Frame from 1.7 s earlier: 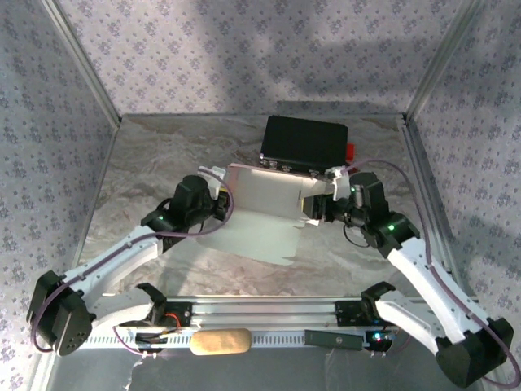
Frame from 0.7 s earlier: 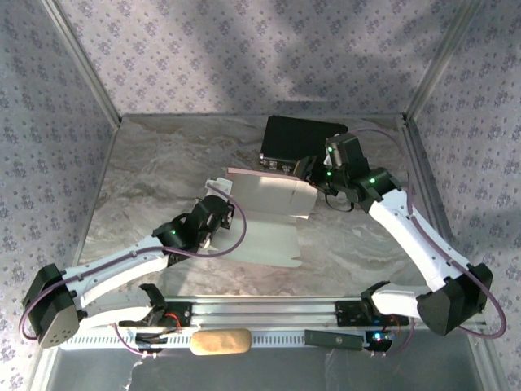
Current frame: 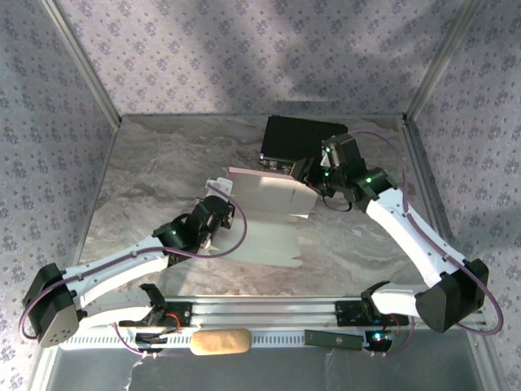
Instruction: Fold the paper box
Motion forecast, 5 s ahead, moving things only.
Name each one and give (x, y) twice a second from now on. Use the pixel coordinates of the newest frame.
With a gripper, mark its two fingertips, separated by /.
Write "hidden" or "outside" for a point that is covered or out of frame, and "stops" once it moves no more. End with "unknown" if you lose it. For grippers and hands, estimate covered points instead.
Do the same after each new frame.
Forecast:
robot's right gripper: (293, 173)/(304, 180) (291, 180)/(300, 187) (296, 181)/(297, 183) (297, 169)/(303, 181) (310, 211)/(315, 219) (296, 209)/(301, 215) (293, 209)/(296, 212) (287, 212)/(289, 215) (283, 209)/(286, 211) (295, 205)/(304, 210) (291, 212)/(301, 217)

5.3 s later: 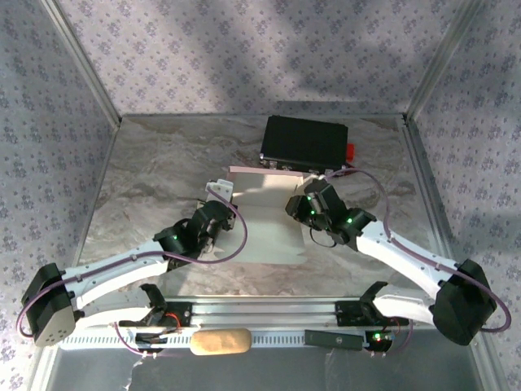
pink and white paper box: (262, 215) (261, 216) (260, 217) (258, 216) (257, 215) (254, 210) (250, 205) stops
robot's left gripper: (226, 193)/(226, 194) (226, 194)/(226, 194) (225, 194)/(225, 194) (223, 194)/(223, 194) (222, 194)/(222, 194) (220, 193)/(220, 193) (208, 185)/(208, 185) (211, 190)/(211, 190) stops
robot's right gripper: (289, 206)/(297, 210) (286, 208)/(293, 211) (281, 209)/(289, 212) (279, 207)/(285, 210) (278, 208)/(281, 210) (278, 209)/(282, 211) (317, 178)/(326, 181) (297, 181)/(307, 182) (295, 183)/(301, 183) (295, 183)/(298, 182) (289, 183)/(290, 183)

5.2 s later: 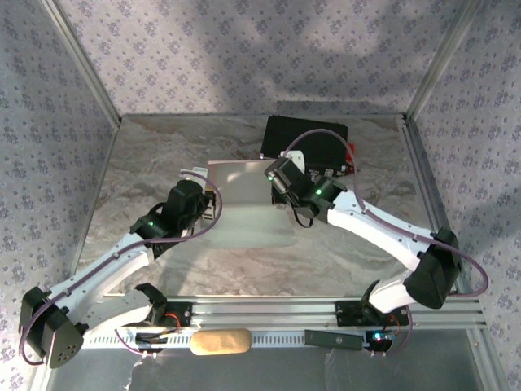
pink and white paper box: (247, 204) (242, 200) (239, 192) (239, 193) (237, 194) (239, 192) (239, 192) (241, 193) (247, 198) (258, 203) (261, 204)
robot's left gripper: (210, 192)/(210, 192) (205, 187)/(206, 187) (209, 180)/(210, 180) (212, 181)/(212, 181) (211, 181)/(212, 181) (213, 182)/(213, 182) (212, 183)/(213, 183) (211, 186)/(211, 186) (216, 190)/(216, 190) (223, 193)/(223, 193) (224, 191)/(224, 191)
robot's right gripper: (284, 185)/(285, 185) (300, 167)/(317, 169) (301, 166)/(305, 169) (298, 173)/(301, 173) (288, 175)/(292, 174) (279, 174)/(286, 172) (274, 174)/(281, 172) (272, 175)/(279, 173) (280, 179)/(283, 178) (288, 179)/(289, 179) (285, 180)/(291, 180)

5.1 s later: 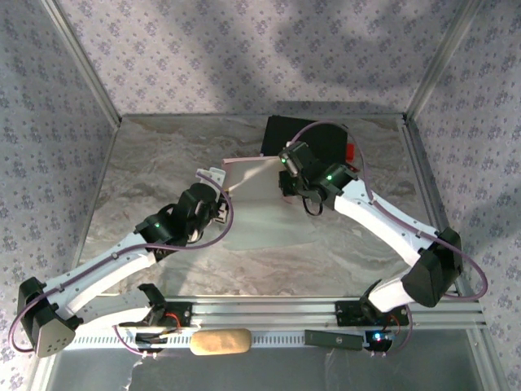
pink and white paper box: (262, 204) (264, 204) (265, 203) (266, 203) (267, 203) (267, 203) (268, 203) (271, 202) (275, 202) (279, 203) (283, 202)
robot's left gripper: (224, 191)/(224, 191) (225, 189)/(225, 189) (226, 189)/(226, 189) (228, 191)/(228, 191) (230, 191)/(230, 191) (230, 191)/(230, 191) (230, 191)/(231, 191) (231, 191)/(231, 191) (235, 189)/(235, 189) (241, 189)/(241, 189) (244, 190)/(244, 190)
robot's right gripper: (284, 181)/(291, 180) (283, 179)/(292, 179) (288, 179)/(292, 178) (294, 180)/(296, 180) (290, 180)/(297, 180) (287, 181)/(296, 181) (293, 181)/(296, 181) (297, 180)/(298, 180) (304, 179)/(305, 179) (311, 178)/(312, 178) (314, 178)/(315, 179)

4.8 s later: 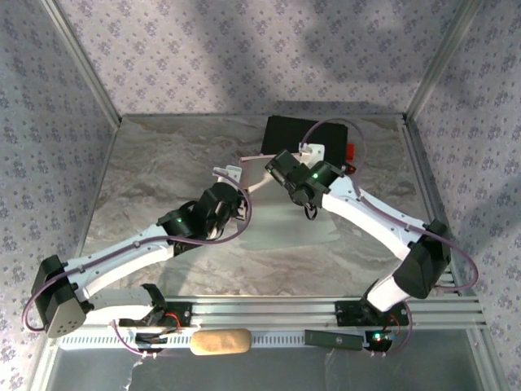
robot's right gripper: (313, 178)/(314, 178) (314, 178)/(317, 178) (316, 171)/(329, 174) (313, 166)/(329, 170) (318, 173)/(327, 176) (314, 175)/(325, 178) (319, 178)/(322, 178) (320, 177)/(321, 177) (313, 177)/(325, 179) (309, 183)/(319, 184) (313, 180)/(321, 181)

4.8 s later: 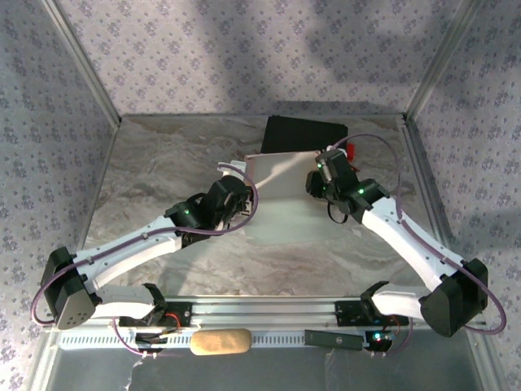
pink and white paper box: (288, 199) (289, 199) (285, 199) (275, 197) (275, 200) (275, 199) (275, 199) (274, 197) stops
robot's left gripper: (248, 188)/(248, 188) (249, 187)/(249, 187) (248, 185)/(248, 185) (240, 179)/(245, 180) (237, 176)/(244, 179) (241, 175)/(248, 178) (244, 175)/(245, 176) (243, 173)/(247, 174) (241, 170)/(249, 173) (241, 172)/(249, 175) (244, 173)/(244, 173)
robot's right gripper: (312, 180)/(323, 182) (317, 181)/(318, 181) (318, 181)/(319, 181) (311, 185)/(313, 185) (310, 186)/(311, 186) (311, 186)/(312, 186) (311, 188)/(312, 188) (309, 189)/(310, 189) stops

